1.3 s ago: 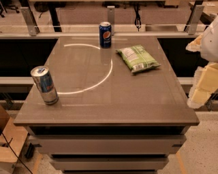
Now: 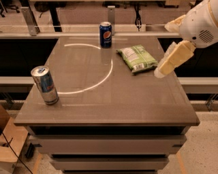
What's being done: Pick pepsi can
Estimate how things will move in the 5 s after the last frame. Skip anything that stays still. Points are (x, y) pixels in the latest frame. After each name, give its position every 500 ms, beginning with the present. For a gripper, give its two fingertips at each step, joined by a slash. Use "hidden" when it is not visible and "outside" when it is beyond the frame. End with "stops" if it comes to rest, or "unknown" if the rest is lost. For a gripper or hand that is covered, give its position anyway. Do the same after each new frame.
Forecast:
robot gripper: (157, 75)/(166, 27) (152, 74)/(162, 29) (147, 73)/(159, 31) (138, 63)/(155, 27) (129, 56)/(151, 27) (121, 54)/(142, 32) (114, 52)/(136, 32) (107, 49)/(131, 31) (101, 47)/(125, 30) (96, 45)/(118, 30) (94, 43)/(115, 29)

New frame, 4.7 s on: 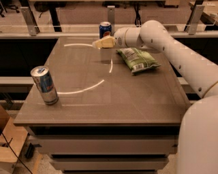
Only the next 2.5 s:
blue pepsi can: (106, 35) (106, 35) (106, 35) (106, 35) (105, 33) (108, 25)
robot gripper: (94, 45)/(116, 30) (94, 42)/(114, 29) (94, 39)/(113, 28) (96, 36)/(110, 28) (99, 32)/(105, 29) (101, 24)/(108, 19)

